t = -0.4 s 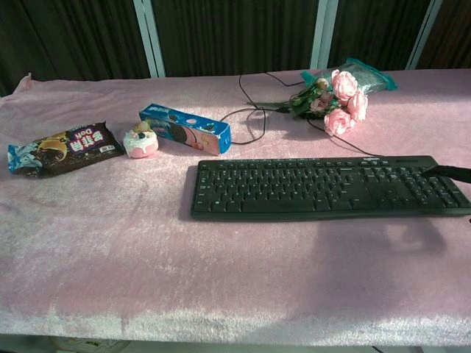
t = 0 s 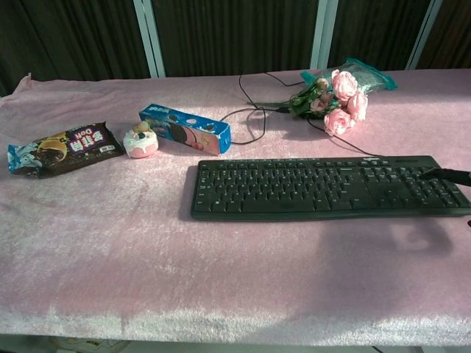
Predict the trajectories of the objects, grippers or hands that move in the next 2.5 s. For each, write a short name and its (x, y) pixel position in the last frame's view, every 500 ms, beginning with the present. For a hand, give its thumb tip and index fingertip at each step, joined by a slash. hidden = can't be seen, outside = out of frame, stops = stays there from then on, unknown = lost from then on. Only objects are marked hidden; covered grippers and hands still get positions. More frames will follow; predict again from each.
black robot hand: (468, 224)/(420, 177) (463, 227)/(415, 182) (460, 230)/(411, 183) (459, 233)/(407, 185) outside outside

